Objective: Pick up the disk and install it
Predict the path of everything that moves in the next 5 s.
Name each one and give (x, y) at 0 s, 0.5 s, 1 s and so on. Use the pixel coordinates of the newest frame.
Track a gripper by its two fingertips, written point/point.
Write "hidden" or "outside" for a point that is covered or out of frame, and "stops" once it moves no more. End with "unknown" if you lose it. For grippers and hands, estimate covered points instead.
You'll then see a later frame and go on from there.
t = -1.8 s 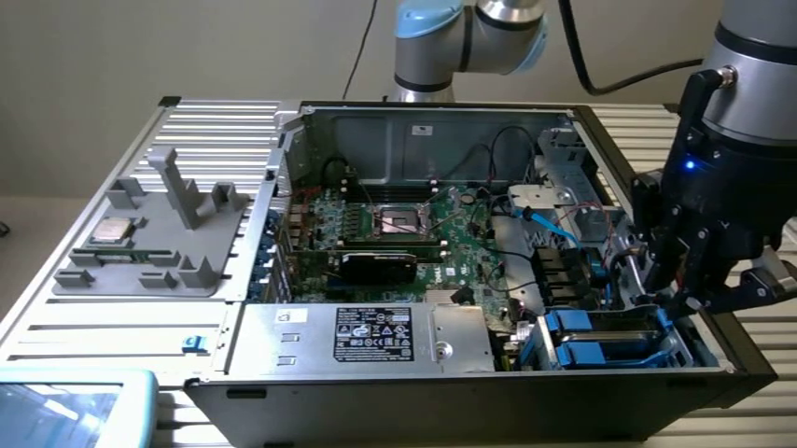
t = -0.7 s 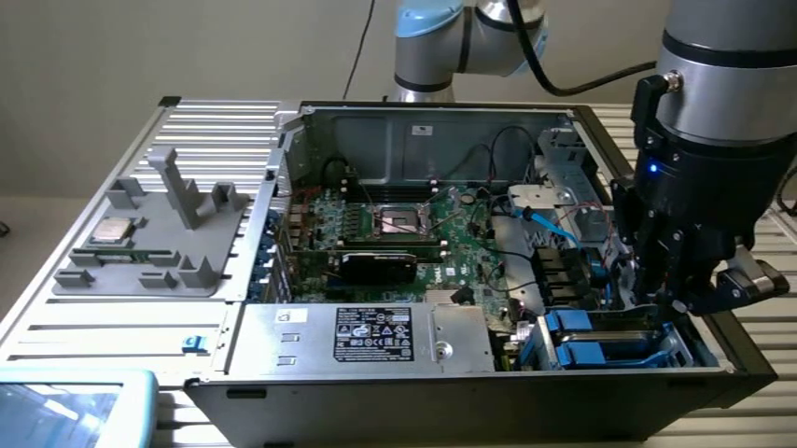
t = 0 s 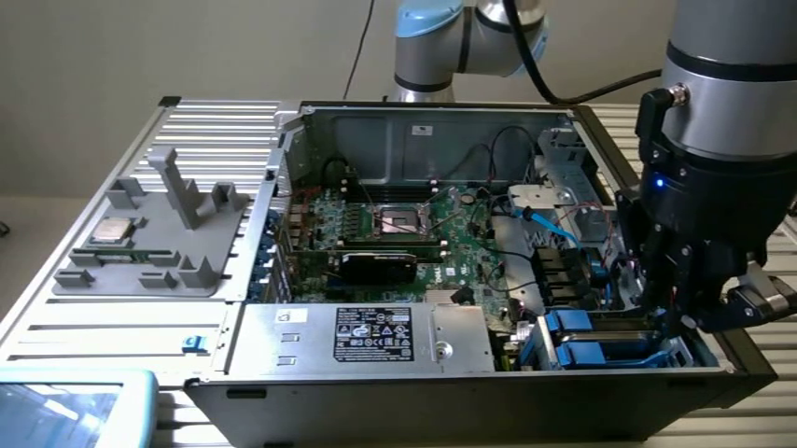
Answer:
gripper: (677, 327)/(654, 303) (683, 338)/(660, 313) (682, 335)/(658, 310) (683, 336)/(659, 312) (684, 341)/(659, 316) (682, 341)/(656, 317) (677, 341)/(652, 317) (669, 341)/(644, 317) (668, 338)/(644, 314) (672, 335)/(647, 312) (677, 337)/(652, 313)

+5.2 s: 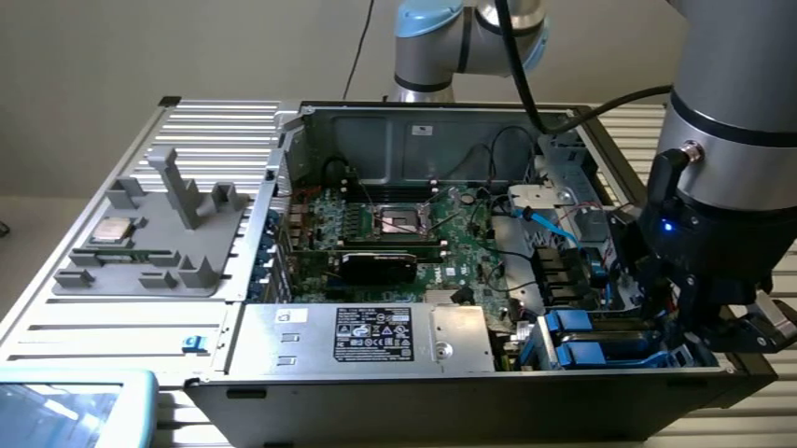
gripper: (678, 338)/(652, 314) (678, 340)/(652, 316) (672, 337)/(655, 322) (667, 335)/(658, 326) (667, 335)/(658, 327) (666, 334)/(659, 328) (664, 334)/(657, 328) (659, 332)/(652, 326) (653, 331)/(647, 325) (649, 332)/(643, 326) (646, 333)/(640, 327)

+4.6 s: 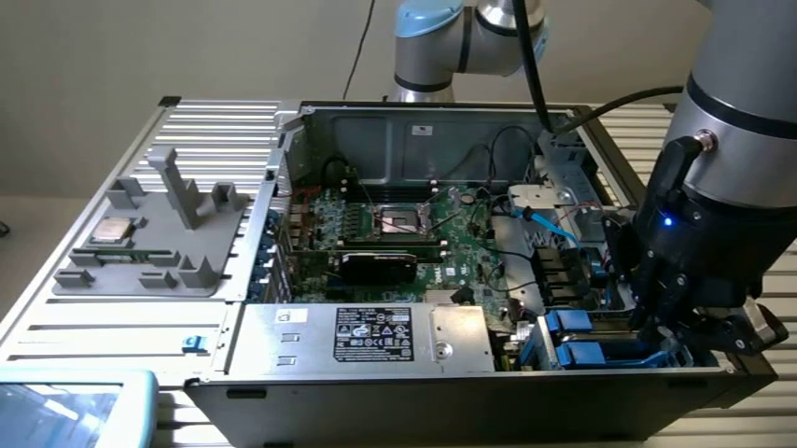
gripper: (649, 332)/(643, 326) (645, 334)/(639, 327) (642, 336)/(636, 330) (640, 339)/(635, 332) (640, 339)/(635, 332) (638, 341)/(633, 334) (635, 343)/(631, 336) (633, 344)/(629, 337) (620, 346)/(617, 338) (618, 346)/(615, 339) (613, 346)/(610, 338)

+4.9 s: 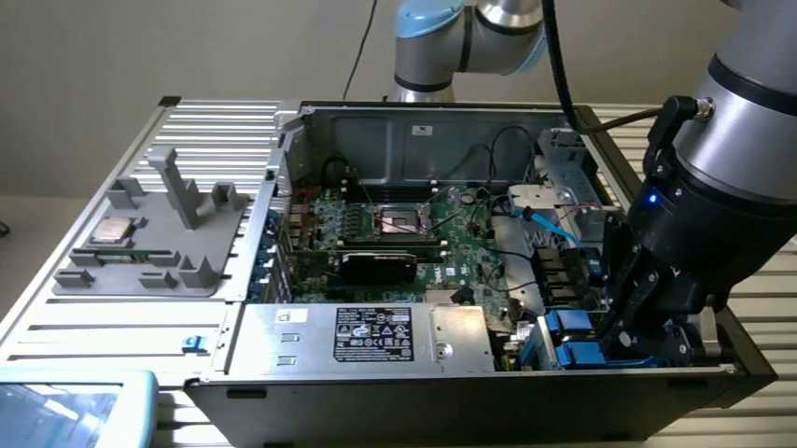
gripper: (614, 346)/(611, 338) (617, 345)/(614, 338) (625, 345)/(622, 338) (626, 344)/(622, 337) (627, 344)/(624, 337) (620, 342)/(616, 335) (620, 341)/(617, 334) (628, 336)/(625, 329) (628, 331)/(624, 324) (628, 328)/(625, 321) (628, 322)/(625, 316)

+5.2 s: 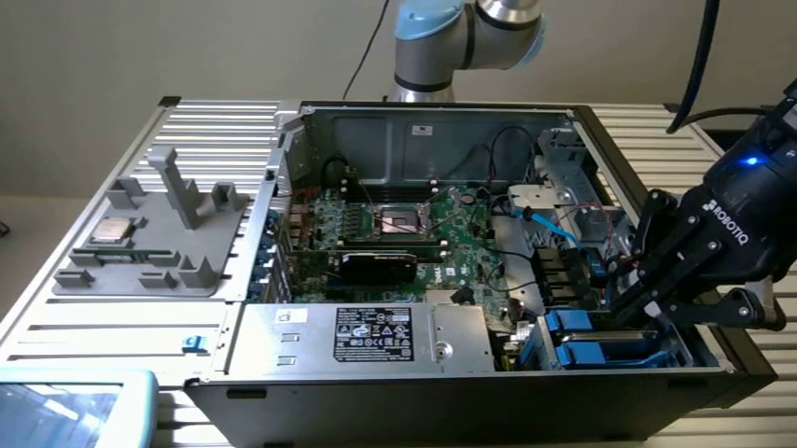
gripper: (628, 320)/(624, 313) (628, 315)/(625, 309) (630, 309)/(627, 303) (628, 304)/(625, 298) (626, 307)/(623, 301) (626, 310)/(623, 304) (627, 312)/(623, 306) (625, 311)/(622, 305) (623, 309)/(620, 303) stops

